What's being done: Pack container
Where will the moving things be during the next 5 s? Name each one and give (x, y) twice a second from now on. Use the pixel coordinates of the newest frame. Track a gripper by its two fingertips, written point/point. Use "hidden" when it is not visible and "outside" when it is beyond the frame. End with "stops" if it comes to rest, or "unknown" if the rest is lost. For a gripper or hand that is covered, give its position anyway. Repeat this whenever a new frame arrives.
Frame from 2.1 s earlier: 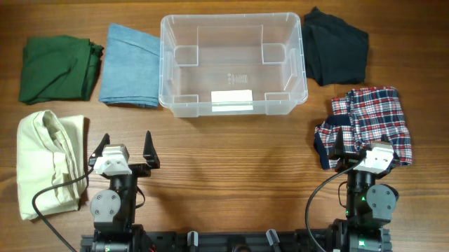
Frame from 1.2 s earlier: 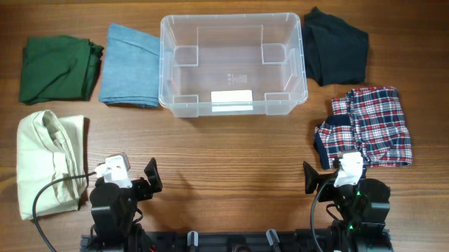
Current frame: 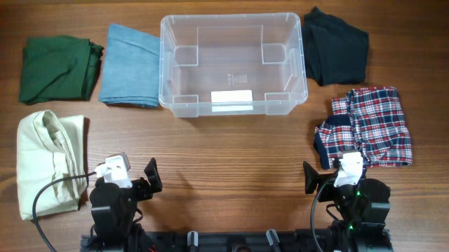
robot's right gripper: (305, 163)/(339, 158) (305, 163)/(339, 158) (305, 163)/(339, 158) (309, 160)/(344, 156) (312, 145)/(348, 140) (308, 141)/(344, 132) (311, 111)/(346, 106) (321, 94)/(353, 98) (386, 109)/(401, 139) (395, 127)/(403, 162) (374, 144)/(381, 177)

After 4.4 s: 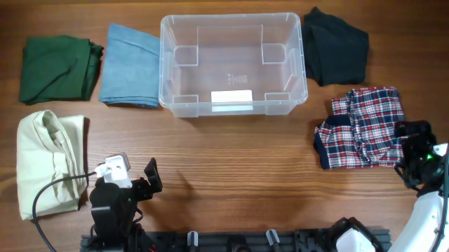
red and navy plaid garment: (366, 129) (366, 129) (366, 129) (366, 129) (366, 129) (365, 126) (363, 124) (360, 121) (358, 118) (357, 116) (356, 113)
robot's right gripper: (398, 124)/(406, 158) (377, 141)/(384, 175) (368, 149)/(375, 182) (365, 151)/(372, 182) (367, 147)/(375, 178) (373, 139)/(381, 168) (377, 133)/(382, 156) (373, 141)/(375, 151) (370, 143)/(370, 144) (369, 137)/(369, 138) (374, 124)/(374, 126)

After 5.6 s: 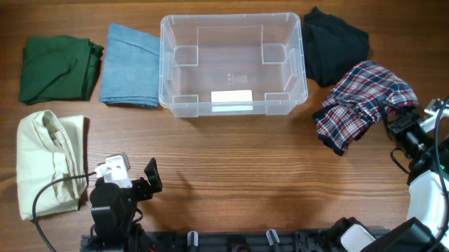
red and navy plaid garment: (363, 104) (365, 88) (370, 76) (328, 62) (286, 49) (254, 43) (244, 49) (240, 53) (232, 55) (223, 56) (224, 52)
robot's right gripper: (381, 103)/(381, 104) (383, 82)/(383, 83) (384, 64)/(385, 65) (352, 43)/(354, 43) (293, 33)/(295, 32) (267, 31)/(269, 30) (244, 42)/(246, 41) (249, 48)/(250, 47) (249, 47)/(251, 46) (231, 51)/(232, 50) (233, 40)/(235, 40)

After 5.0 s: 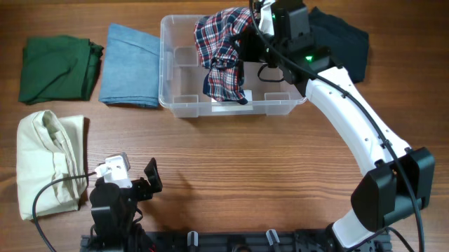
red and navy plaid garment: (224, 52) (235, 59) (240, 61) (244, 64) (251, 67) (254, 67) stops
robot's right gripper: (233, 40)/(235, 40) (244, 45)/(246, 46) (249, 48)/(251, 49) (258, 54)/(263, 55) (271, 59)/(287, 61) (274, 68)/(292, 68) (276, 66)/(291, 62) (260, 56)/(283, 46) (260, 54)/(283, 44) (255, 62)/(276, 52) (252, 67)/(272, 58)

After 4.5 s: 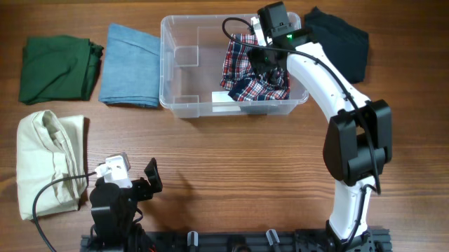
robot's right gripper: (255, 62)/(276, 52) (252, 67)/(272, 58) (241, 58)/(264, 48) (228, 52)/(248, 42) (223, 58)/(242, 48) (213, 62)/(231, 51) (208, 65)/(226, 53) (206, 66)/(223, 55) (215, 40)/(243, 24) outside/(364, 11) (359, 32)/(380, 57)

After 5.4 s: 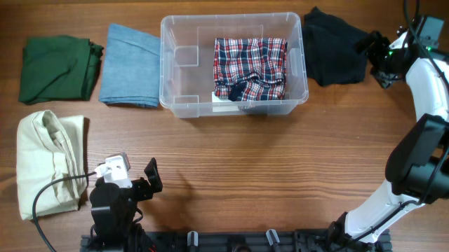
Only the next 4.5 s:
folded black garment: (335, 49) (335, 49) (335, 49) (335, 49) (331, 47) (327, 45) (326, 46) (344, 47) (361, 41) (358, 29)
robot's right gripper: (354, 46)/(372, 71) (354, 48)/(375, 68) (351, 53)/(372, 71) (345, 48)/(360, 66) (339, 52)/(344, 63) (337, 57)/(338, 60) (338, 58)/(340, 60) (361, 42)/(364, 44) (370, 33)/(374, 35) (375, 12)/(380, 13)

